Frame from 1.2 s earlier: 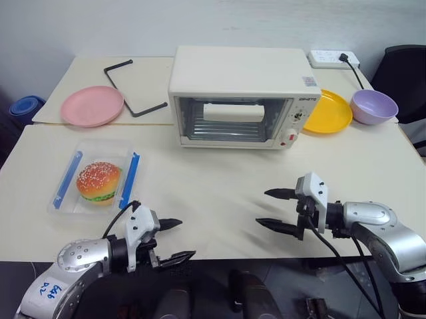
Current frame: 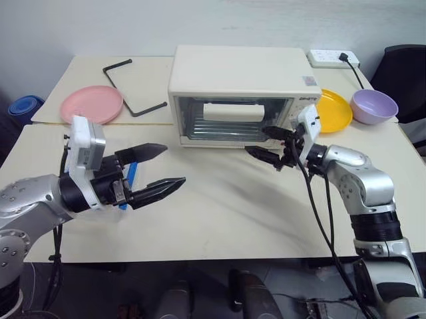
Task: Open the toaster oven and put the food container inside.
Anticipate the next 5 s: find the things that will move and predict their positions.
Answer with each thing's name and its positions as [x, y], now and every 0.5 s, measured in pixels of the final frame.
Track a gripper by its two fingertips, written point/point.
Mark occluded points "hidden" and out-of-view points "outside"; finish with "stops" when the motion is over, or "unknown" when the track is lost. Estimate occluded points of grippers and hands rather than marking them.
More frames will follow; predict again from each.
glass oven door with white handle: [230, 121] [230, 129] [230, 138] [230, 151] [228, 166] [227, 170] stops
clear food container with blue clips: [96, 180] [96, 180] [96, 180] [96, 180] [96, 180] [96, 180] [96, 180] [94, 181] [92, 181] [94, 177] [115, 159]
toy sesame hamburger: [99, 183] [99, 183] [99, 183] [99, 183] [99, 183] [99, 183] [99, 183] [97, 183] [96, 184] [96, 181] [113, 164]
left gripper: [168, 148]/[186, 179] [166, 131]/[179, 154] [168, 115]/[174, 126] [182, 139]/[184, 141] [191, 171]/[193, 174] [181, 170]/[184, 175] [117, 168]/[134, 169] [66, 189]/[78, 184] [78, 203]/[79, 198] [83, 204]/[85, 200] [86, 181]/[89, 177]
right gripper: [262, 130]/[244, 148] [256, 135]/[239, 155] [252, 149]/[235, 171] [262, 163]/[247, 186] [280, 177]/[268, 203] [269, 169]/[260, 198] [253, 164]/[249, 194] [242, 163]/[240, 193] [240, 165]/[238, 194] [243, 165]/[239, 194] [253, 166]/[247, 193]

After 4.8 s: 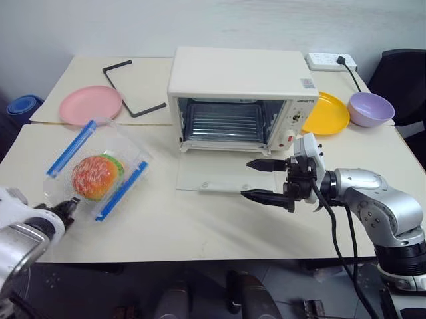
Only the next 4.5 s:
glass oven door with white handle: [226, 171] [226, 171] [226, 171] [226, 171] [226, 171] [226, 171] [226, 171] [226, 171] [226, 169] [226, 161]
clear food container with blue clips: [98, 170] [141, 143] [177, 150] [200, 156] [222, 161] [227, 150] [228, 126] [226, 116] stops
toy sesame hamburger: [97, 177] [138, 146] [172, 153] [195, 157] [218, 161] [223, 151] [225, 127] [221, 112] stops
left gripper: [76, 203]/[79, 199] [102, 148]/[104, 144] [136, 139]/[138, 137] [156, 130]/[159, 130] [176, 122]/[180, 124] [187, 166]/[189, 168] [206, 152]/[208, 153] [192, 134]/[196, 137] [143, 129]/[155, 144] [133, 117]/[153, 141]
right gripper: [246, 165]/[240, 193] [263, 167]/[256, 193] [269, 170]/[261, 194] [271, 174]/[264, 195] [274, 179]/[268, 196] [251, 190]/[250, 192] [245, 153]/[244, 155] [248, 145]/[247, 147] [263, 179]/[263, 181] [260, 167]/[259, 169]

